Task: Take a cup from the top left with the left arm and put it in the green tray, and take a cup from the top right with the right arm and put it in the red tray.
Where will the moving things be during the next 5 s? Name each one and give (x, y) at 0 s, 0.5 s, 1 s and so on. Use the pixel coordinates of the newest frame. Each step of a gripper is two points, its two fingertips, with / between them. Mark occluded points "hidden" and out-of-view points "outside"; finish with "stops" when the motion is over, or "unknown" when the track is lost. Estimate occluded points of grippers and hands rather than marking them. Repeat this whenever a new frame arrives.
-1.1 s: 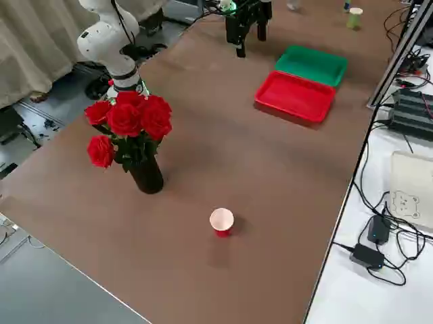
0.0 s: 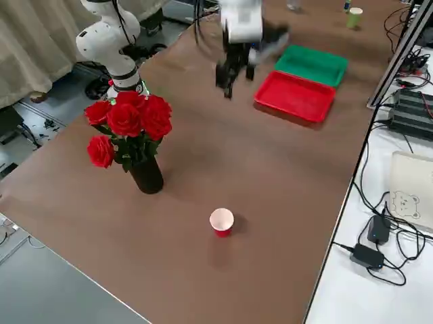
red paper cup: (222, 222) (222, 223) (222, 223) (225, 223) (232, 212) (259, 161) (281, 117) (285, 102) (289, 88) stops
green paper cup: (354, 18) (354, 18) (354, 18) (353, 19) (352, 18) (349, 15) (346, 13) hidden hidden hidden hidden
robot's left gripper: outside (365, 1)/outside (362, 17)/(363, 10) (359, 19)/(360, 14) (358, 19)/(358, 19) (362, 5)/(362, 5) (346, 16)/(346, 15) (327, 37)/(327, 36) (320, 54)/(320, 54) (319, 58)/(318, 57) (332, 46)/(328, 41)
robot's right gripper: (229, 95)/(249, 79) (224, 184)/(241, 164) (223, 217)/(237, 195) (228, 222)/(236, 207) (230, 213)/(231, 212) (258, 166)/(258, 166) (292, 104)/(292, 104) (302, 76)/(302, 75) (297, 81)/(298, 81) (294, 86)/(297, 85) (295, 82)/(308, 77)

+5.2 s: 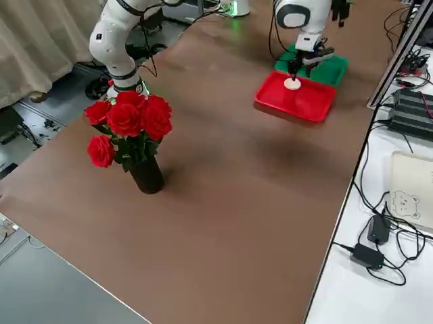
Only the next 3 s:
robot's left gripper: (340, 29)/(334, 23) outside outside stops
robot's right gripper: (294, 79)/(307, 75) (300, 94)/(316, 89) (259, 108)/(274, 98) (243, 77)/(257, 65) (242, 61)/(255, 49) (242, 55)/(255, 45) (239, 45)/(253, 34)

